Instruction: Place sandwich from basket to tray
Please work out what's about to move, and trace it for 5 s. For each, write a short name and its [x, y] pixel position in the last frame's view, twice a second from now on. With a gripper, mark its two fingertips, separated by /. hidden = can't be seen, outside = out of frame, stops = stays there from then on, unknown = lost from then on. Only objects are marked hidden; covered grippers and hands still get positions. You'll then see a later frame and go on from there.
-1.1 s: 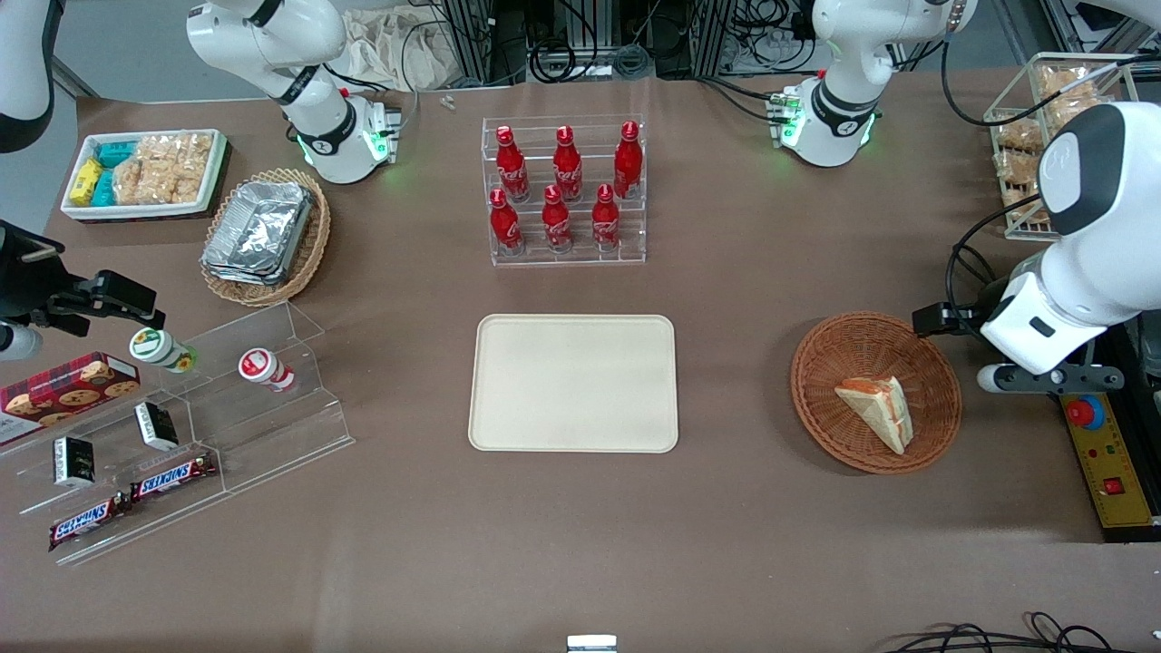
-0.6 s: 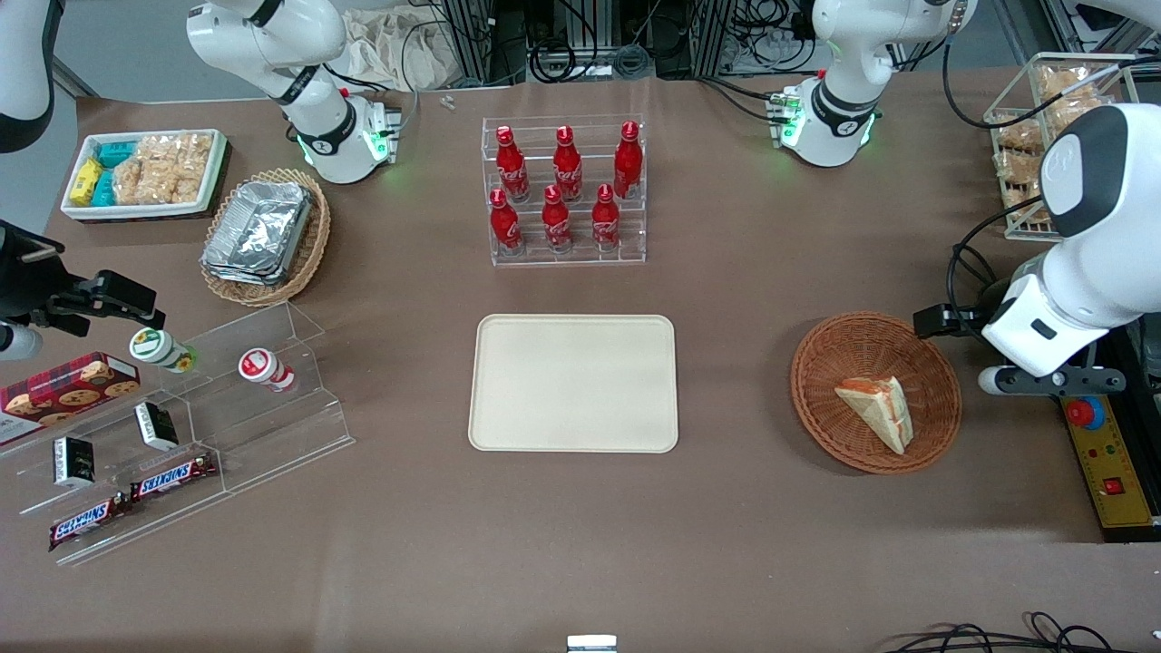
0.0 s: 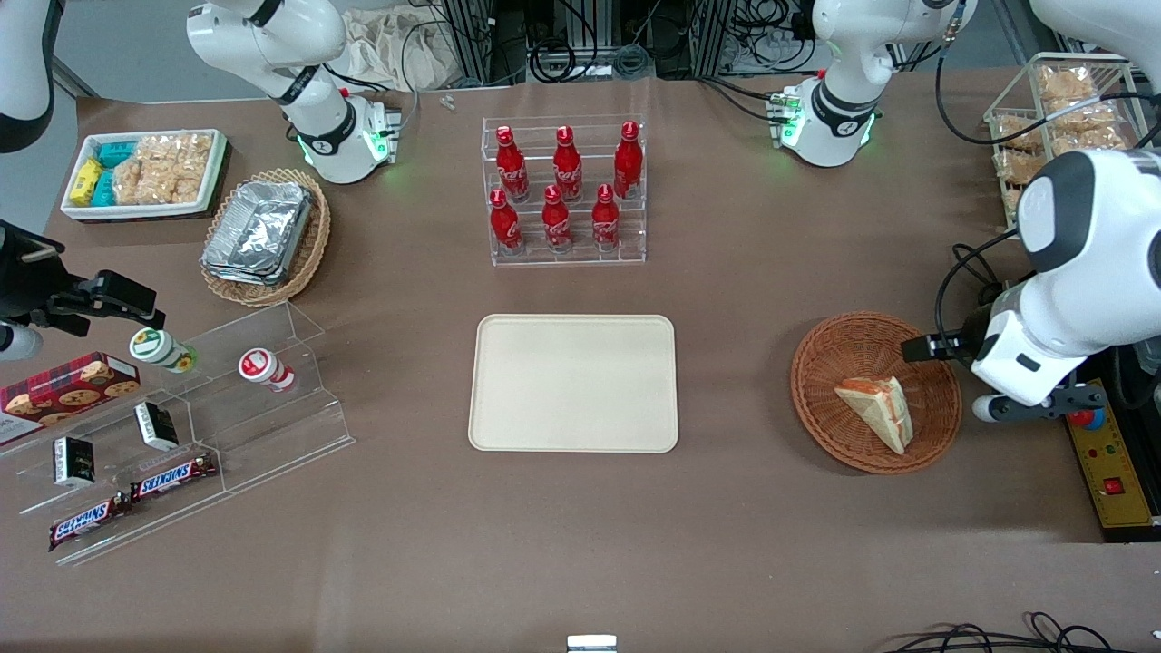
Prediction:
triangular sandwich: [878, 410] [878, 410] [878, 410] [878, 410] [878, 410] [878, 410] [882, 404] [889, 381] [831, 365] [711, 367] [649, 372]
gripper: [911, 365]/[973, 356] [890, 387]/[944, 369] [877, 405]/[923, 380] [872, 410]/[916, 383] [867, 418]/[908, 390] [865, 423]/[901, 392] [872, 412]/[886, 400] [903, 379]/[914, 372] [804, 329]/[817, 326] [671, 340]/[682, 340] [646, 357]/[656, 358]

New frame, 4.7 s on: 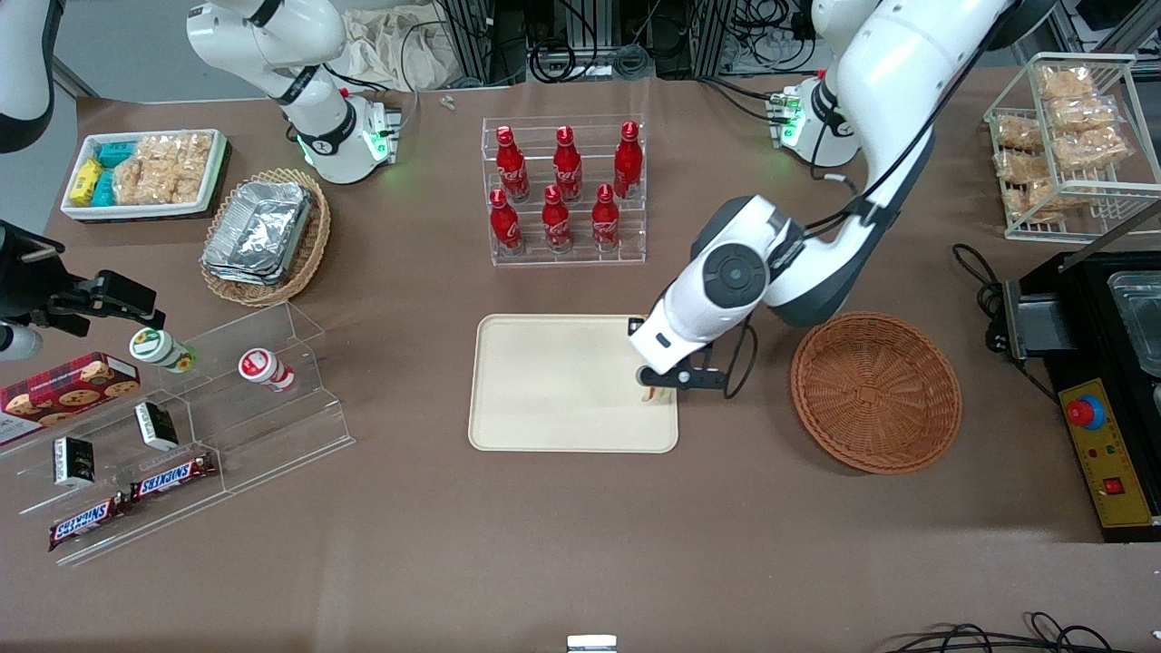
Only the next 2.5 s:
gripper: [652, 347]/[662, 348] [645, 361]/[655, 362] [633, 367]/[662, 371] [635, 372]/[686, 374] [706, 361]/[767, 358] [814, 345]/[880, 348]

